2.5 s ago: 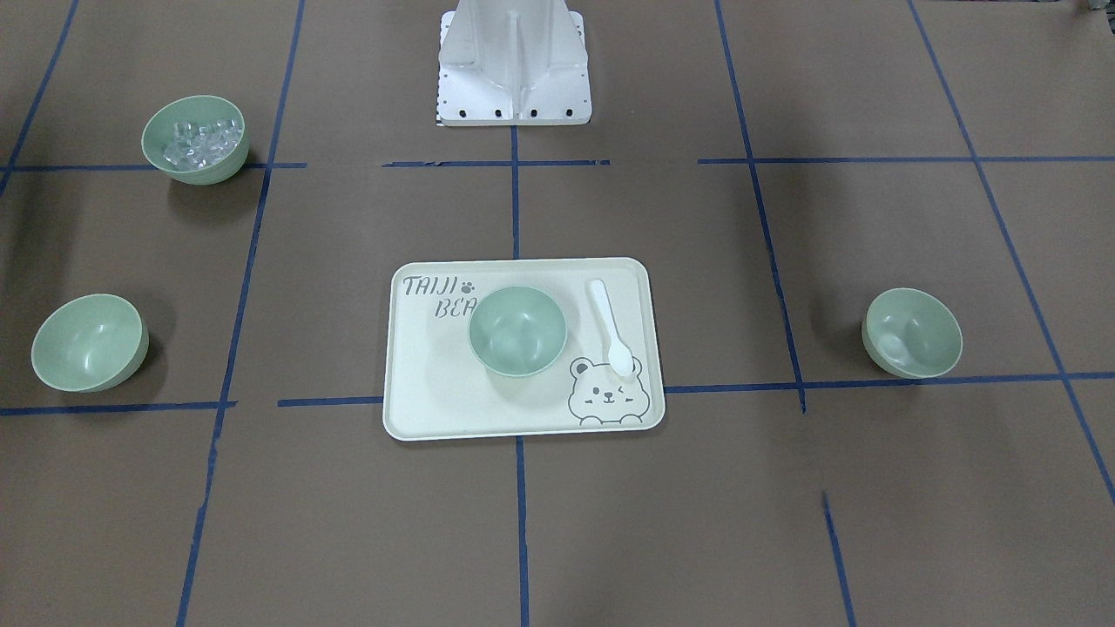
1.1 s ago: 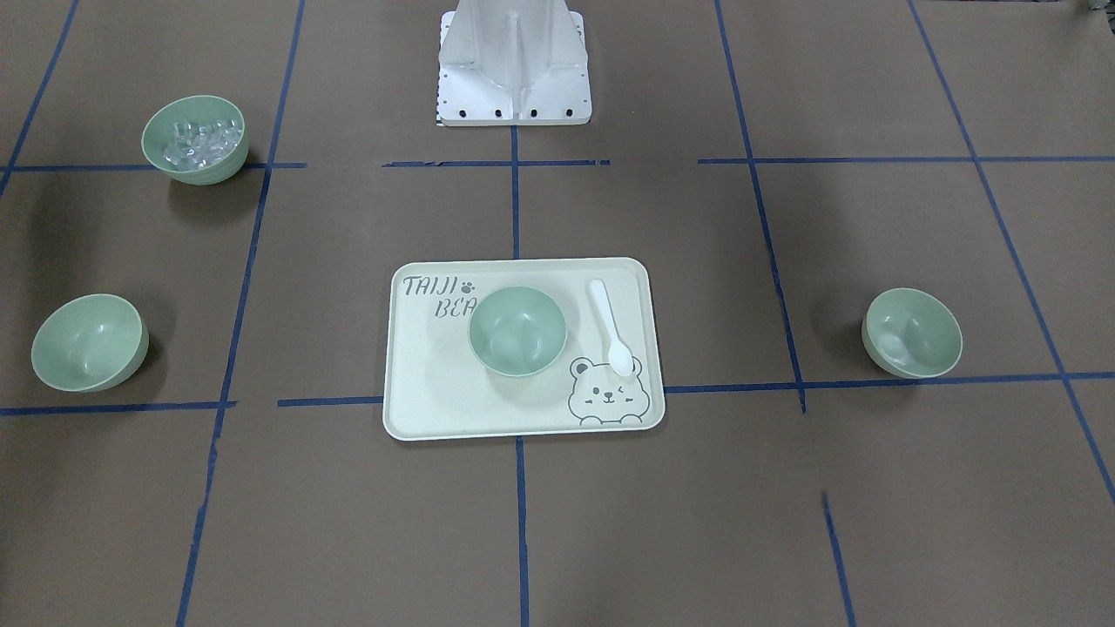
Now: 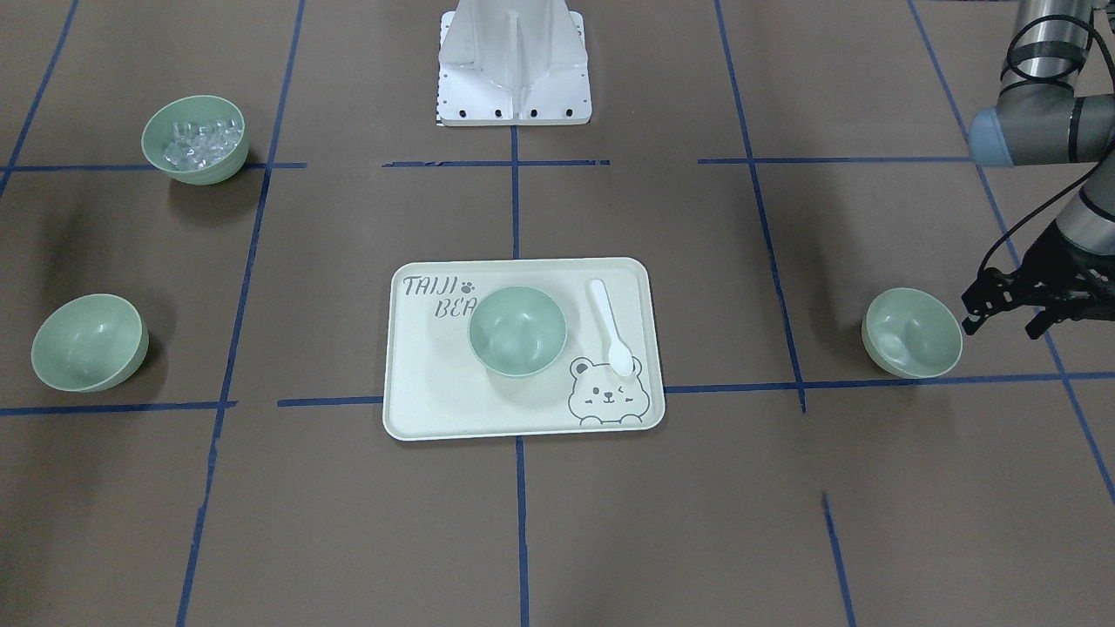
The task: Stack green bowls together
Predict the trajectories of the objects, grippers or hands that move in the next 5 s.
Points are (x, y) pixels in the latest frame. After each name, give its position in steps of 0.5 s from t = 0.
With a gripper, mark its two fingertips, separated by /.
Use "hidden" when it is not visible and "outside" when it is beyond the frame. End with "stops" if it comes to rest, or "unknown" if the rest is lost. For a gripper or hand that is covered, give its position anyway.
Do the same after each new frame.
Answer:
empty green bowl: (911, 333) (911, 333) (890, 337) (855, 343) (709, 340) (592, 336) (559, 331) (526, 325) (513, 324) stops
robot's left gripper: (1029, 334)/(967, 329) (979, 336)/(933, 334) (948, 335)/(942, 334) (907, 344)/(905, 344) (699, 343)/(696, 343) (575, 322)/(573, 322) (564, 323)/(561, 323) (564, 322)/(562, 322) (573, 331)/(568, 331) (705, 341)/(649, 334) (1054, 345)/(973, 324)

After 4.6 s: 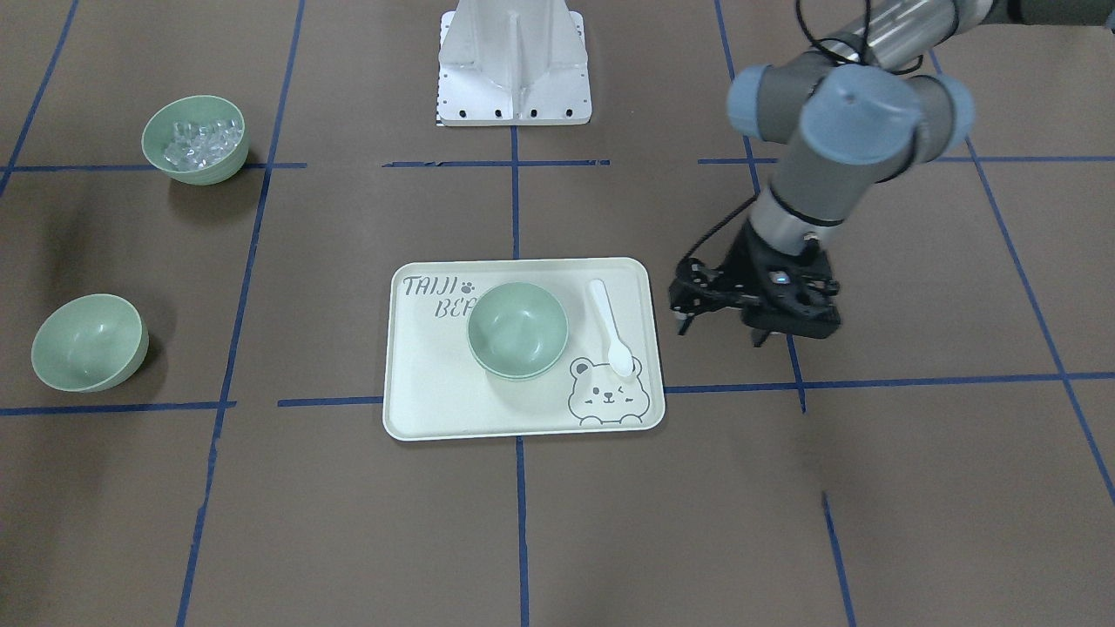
empty green bowl: (89, 343) (89, 343) (89, 343) (92, 343) (98, 342) (145, 337) (290, 323) (436, 308) (509, 304) (513, 309) (513, 316)
robot's left gripper: (746, 343)/(684, 333) (1110, 337)/(1026, 316) outside outside outside outside outside stops
robot's right gripper: outside outside outside (51, 339)/outside (77, 356)/(21, 369) (73, 356)/(70, 357) (220, 357)/(217, 357) (428, 324)/(425, 324) (466, 318)/(463, 318) stops

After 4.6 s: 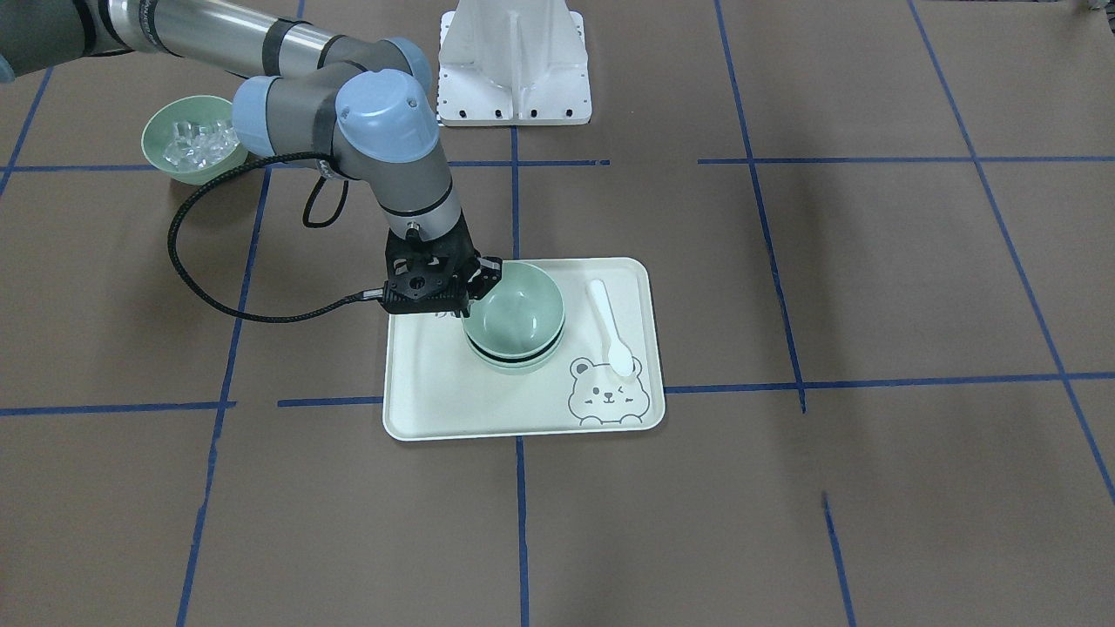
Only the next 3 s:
robot's right gripper: (471, 318)/(469, 318) (472, 320)/(469, 321) (477, 327)/(459, 327) (431, 348)/(360, 352) (112, 379)/(21, 403) outside outside

